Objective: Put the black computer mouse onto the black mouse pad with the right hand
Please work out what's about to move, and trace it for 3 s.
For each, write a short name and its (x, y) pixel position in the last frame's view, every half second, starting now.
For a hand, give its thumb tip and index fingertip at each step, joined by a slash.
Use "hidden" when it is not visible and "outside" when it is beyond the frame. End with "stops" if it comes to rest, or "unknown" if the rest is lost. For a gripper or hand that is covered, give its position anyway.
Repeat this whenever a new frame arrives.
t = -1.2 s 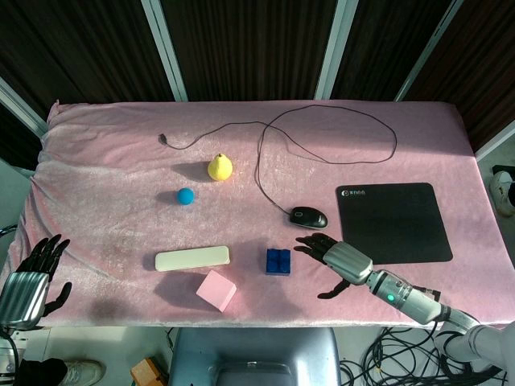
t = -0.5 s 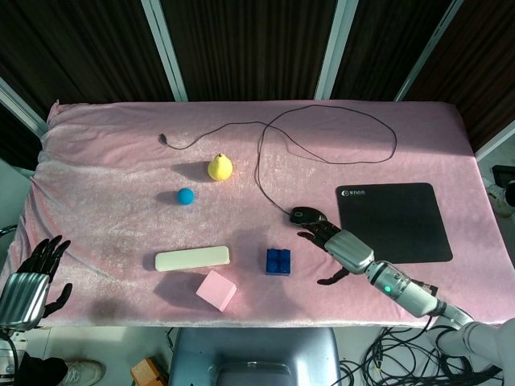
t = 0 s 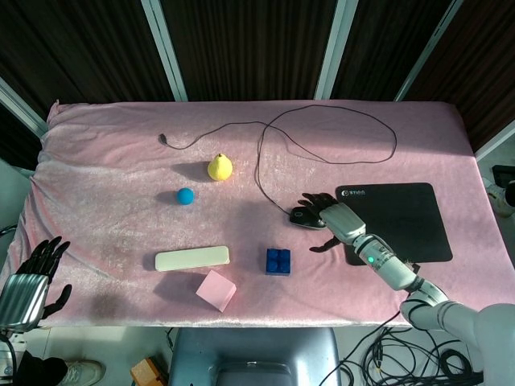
black wired computer mouse: (308, 217) (308, 217) (310, 215) (324, 207) (357, 200) (376, 214) (376, 214)
left robot hand: (69, 286)/(68, 243) (66, 286)/(65, 242) (63, 286)/(61, 242) (61, 285)/(57, 240) stops
right robot hand: (311, 249)/(299, 202) (302, 235)/(295, 190) (299, 227)/(297, 192) (311, 216)/(317, 194) (345, 210)/(350, 187) (370, 225)/(372, 200) (374, 228)/(372, 186)

